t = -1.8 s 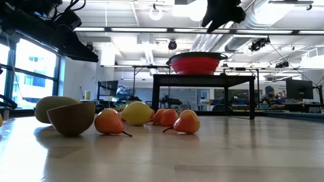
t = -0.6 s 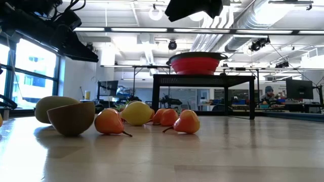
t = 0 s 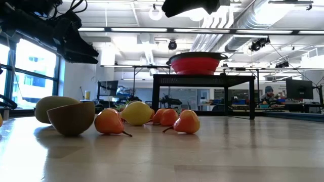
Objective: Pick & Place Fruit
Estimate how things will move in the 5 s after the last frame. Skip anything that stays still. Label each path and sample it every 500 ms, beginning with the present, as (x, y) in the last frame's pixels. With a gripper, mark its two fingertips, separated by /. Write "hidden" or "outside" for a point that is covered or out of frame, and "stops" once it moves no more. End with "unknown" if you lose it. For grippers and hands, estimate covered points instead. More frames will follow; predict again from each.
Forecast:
robot's left gripper: (98, 62)/(99, 55) (98, 62)/(98, 54) (99, 61)/(99, 52) (98, 62)/(99, 52) (100, 59)/(102, 46) (104, 49)/(105, 33) (110, 48)/(110, 31) (116, 48)/(119, 36) (106, 51)/(113, 40) (71, 68)/(79, 61) (72, 78)/(78, 72)
robot's right gripper: (164, 11)/(167, 15) (177, 23)/(179, 27) (191, 19)/(191, 22) (207, 19)/(207, 20) (241, 16)/(241, 17) (246, 23)/(246, 24) (247, 26)/(247, 26) (247, 28)/(247, 28) (248, 30)/(248, 31) (248, 33)/(248, 34) (248, 34)/(248, 34)

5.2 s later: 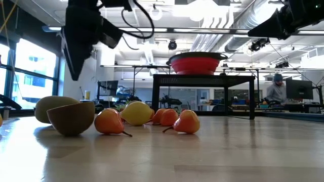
whole brown kiwi: (58, 110) (58, 110) (58, 110) (58, 110) (61, 110) (61, 110) (67, 97) (87, 73) (112, 59) (133, 43) (141, 35)
robot's left gripper: (74, 81)/(77, 75) (53, 99)/(47, 94) (54, 118)/(50, 112) (49, 124)/(46, 121) (48, 124)/(46, 122) (46, 124)/(44, 122) (52, 113)/(51, 108) (83, 87)/(82, 74) (108, 79)/(110, 67) (136, 54)/(138, 42) (141, 51)/(145, 43)
robot's right gripper: (248, 34)/(248, 35) (248, 35)/(248, 36) (248, 35)/(248, 36) (248, 35)/(248, 36) (248, 35)/(248, 36) (248, 35)/(248, 36) (248, 35)/(248, 36) (249, 36)/(249, 36) (249, 36)/(249, 37) (252, 43)/(252, 43) (257, 31)/(257, 32)

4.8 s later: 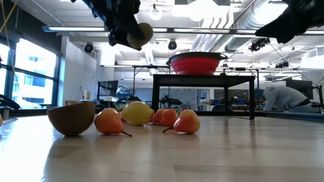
whole brown kiwi: (140, 35) (144, 34) (152, 29) (161, 23) (170, 18) (173, 30) (177, 42) (178, 48) (180, 48) stops
robot's left gripper: (141, 50)/(145, 41) (146, 47)/(150, 40) (153, 40)/(158, 34) (155, 28)/(161, 22) (172, 27)/(179, 22) (185, 36)/(192, 31) (179, 53)/(187, 49) (177, 58)/(185, 54) (177, 58)/(185, 54) (182, 56)/(189, 51) (181, 56)/(189, 51)
robot's right gripper: (257, 34)/(256, 35) (259, 23)/(258, 24) (258, 25)/(257, 26) (253, 24)/(252, 24) (250, 28)/(249, 29) (250, 29)/(249, 30) (249, 30)/(248, 31) (249, 32)/(248, 33) stops

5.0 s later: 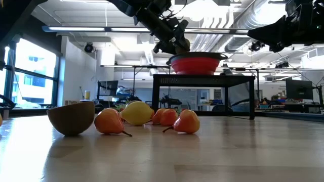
robot's left gripper: (181, 56)/(189, 51) (183, 66)/(195, 61) (187, 58)/(198, 50) (186, 45)/(197, 35) (173, 30)/(179, 22) (157, 26)/(160, 20) (140, 38)/(145, 34) (116, 66)/(122, 67) (117, 86)/(124, 86) (117, 94)/(125, 95) (119, 99)/(127, 99)

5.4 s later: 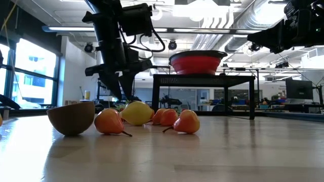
robot's left gripper: (121, 99)/(129, 99) (121, 99)/(129, 100) (120, 107)/(128, 108) (121, 106)/(129, 107) (122, 108)/(130, 109) (120, 111)/(128, 113) (120, 112)/(128, 114) (131, 90)/(136, 92) (131, 92)/(128, 95) (127, 103)/(122, 106) (131, 102)/(127, 105)

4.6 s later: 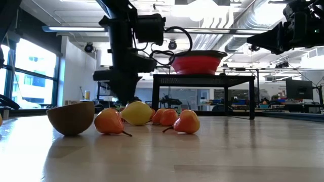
red strawberry: (120, 116) (120, 116) (120, 116) (120, 116) (121, 115) (121, 115) (135, 98) (157, 69) (180, 41) (183, 38) (182, 38)
robot's left gripper: (130, 103)/(125, 106) (131, 103)/(128, 106) (130, 111)/(126, 114) (129, 111)/(125, 115) (128, 112)/(125, 115) (127, 113)/(126, 114) (138, 103)/(138, 103) (164, 73)/(164, 73) (190, 35)/(190, 35) (193, 26)/(193, 26) (190, 35)/(190, 35)

